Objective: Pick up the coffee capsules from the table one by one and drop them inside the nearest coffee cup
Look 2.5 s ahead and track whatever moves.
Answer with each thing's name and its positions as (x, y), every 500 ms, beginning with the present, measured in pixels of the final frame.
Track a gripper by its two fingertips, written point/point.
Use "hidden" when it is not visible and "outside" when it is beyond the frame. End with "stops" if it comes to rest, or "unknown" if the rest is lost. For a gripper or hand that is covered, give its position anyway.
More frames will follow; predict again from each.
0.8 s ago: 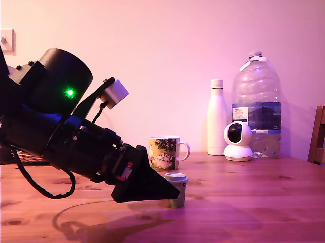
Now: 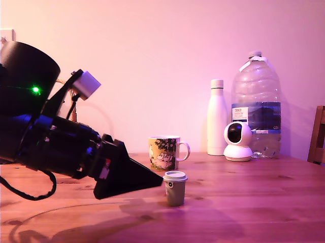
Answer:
small cup-shaped coffee capsule: (175, 188) (175, 188) (175, 188) (174, 184) (172, 176) (171, 170)
gripper: (150, 172)/(162, 180) (154, 178)/(167, 185) (171, 188)/(184, 196) (180, 194)/(194, 201) (183, 195)/(190, 199) (178, 170)/(185, 171)

